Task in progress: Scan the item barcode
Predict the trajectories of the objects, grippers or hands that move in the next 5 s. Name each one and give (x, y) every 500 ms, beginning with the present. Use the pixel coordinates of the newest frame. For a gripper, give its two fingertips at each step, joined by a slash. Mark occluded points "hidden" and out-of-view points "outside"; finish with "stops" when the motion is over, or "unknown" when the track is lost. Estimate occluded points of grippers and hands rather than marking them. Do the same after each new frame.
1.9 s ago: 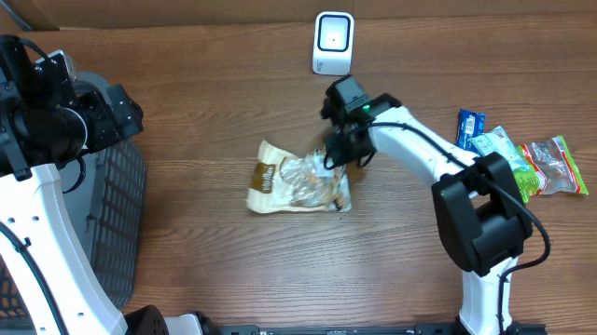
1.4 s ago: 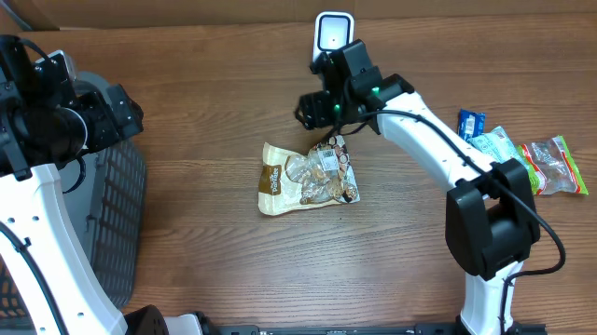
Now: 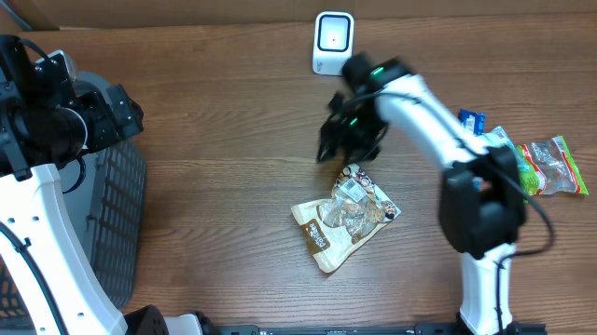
cream and brown snack pouch: (344, 217) (344, 217) (344, 217) (344, 217) (340, 217) (330, 215) (330, 215) (332, 215) (335, 214) (330, 194) (324, 171)
robot's right gripper: (322, 159)/(345, 161) (356, 176)/(382, 176) (375, 216)/(399, 216) (378, 226)/(389, 226) (376, 225)/(386, 226) (357, 166)/(375, 164) (344, 194)/(375, 193) (339, 212)/(367, 210) (349, 214)/(352, 214) (340, 186)/(344, 185) (338, 162)/(342, 160)

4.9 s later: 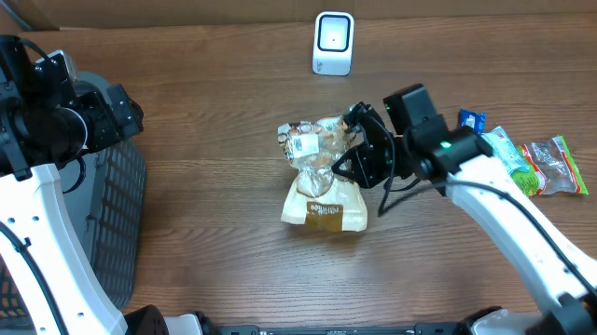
cream and brown snack pouch: (323, 175) (330, 154) (357, 89) (388, 28) (390, 27) (378, 13) (375, 25) (375, 25) (347, 41) (312, 74) (290, 149)
robot's right gripper: (337, 168)/(340, 167) (346, 151)/(349, 148) (370, 89)/(375, 88) (387, 27)/(391, 25) (388, 30)/(390, 27) (375, 16)/(377, 13) (371, 28)/(372, 25) (371, 27)/(372, 24) (374, 7)/(374, 4) (309, 80)/(310, 75) (297, 162)/(301, 159)

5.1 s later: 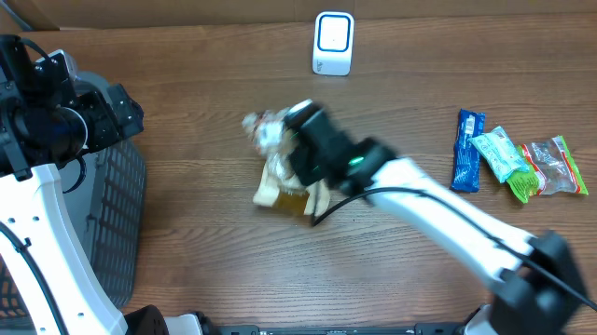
cream and brown snack pouch: (287, 163) (477, 102) (513, 140) (520, 109) (524, 93) stops
robot's right gripper: (306, 151)/(311, 149) (495, 110)/(498, 113) (516, 130)/(534, 157) (476, 104)/(510, 123) (431, 148)/(478, 143) (436, 153)/(486, 152) (471, 137)/(532, 134) (446, 183)/(497, 179) (438, 190)/(486, 186) stops

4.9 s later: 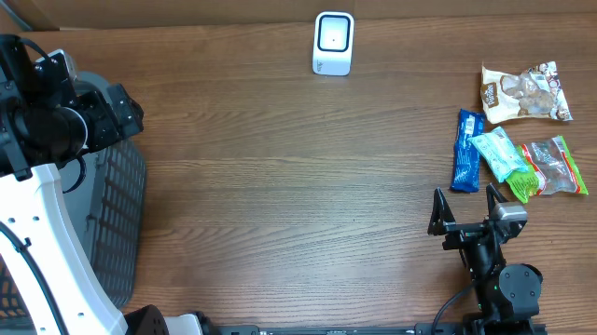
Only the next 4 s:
robot's left gripper: (83, 139)/(137, 113) (112, 145)/(177, 133) (126, 152)/(194, 159) (168, 171)/(223, 184) (187, 188)/(235, 204) stops

